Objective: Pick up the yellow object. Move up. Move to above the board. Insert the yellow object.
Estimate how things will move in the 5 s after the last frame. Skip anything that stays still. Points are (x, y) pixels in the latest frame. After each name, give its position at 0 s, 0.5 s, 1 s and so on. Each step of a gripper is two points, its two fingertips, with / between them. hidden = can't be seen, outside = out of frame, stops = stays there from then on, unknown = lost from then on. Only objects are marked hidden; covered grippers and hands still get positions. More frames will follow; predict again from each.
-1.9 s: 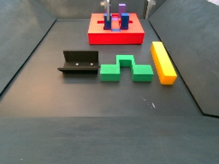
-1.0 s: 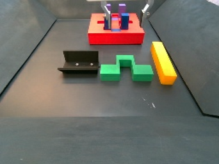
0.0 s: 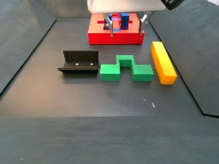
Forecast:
gripper: (112, 34)/(138, 33) (121, 36)/(147, 34) (137, 38)/(163, 37) (140, 48)/(165, 47) (149, 49)/(174, 49) (149, 53)/(173, 52) (149, 59)/(173, 58) (150, 60)/(174, 59) (149, 61)/(173, 61) (156, 61)/(166, 61) (157, 61)/(167, 61)

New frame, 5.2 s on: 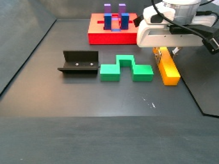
yellow rectangular bar: (166, 63) (169, 58) (172, 52) hidden hidden hidden hidden hidden hidden hidden (110, 5)
gripper: (158, 61)/(168, 61) (159, 61)/(169, 61) (159, 56)/(171, 56) (170, 27)/(183, 27) outside outside outside outside outside outside (104, 4)/(113, 3)

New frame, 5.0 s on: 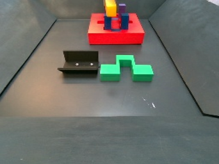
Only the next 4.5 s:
yellow rectangular bar: (110, 5) (117, 6) (117, 5) (114, 7) (117, 15) (116, 19) stops
gripper: (104, 4)/(113, 3) (112, 5)/(121, 5) (112, 6)/(120, 6) (108, 8)/(117, 8) (111, 14)/(119, 14) (111, 18)/(119, 18) stops

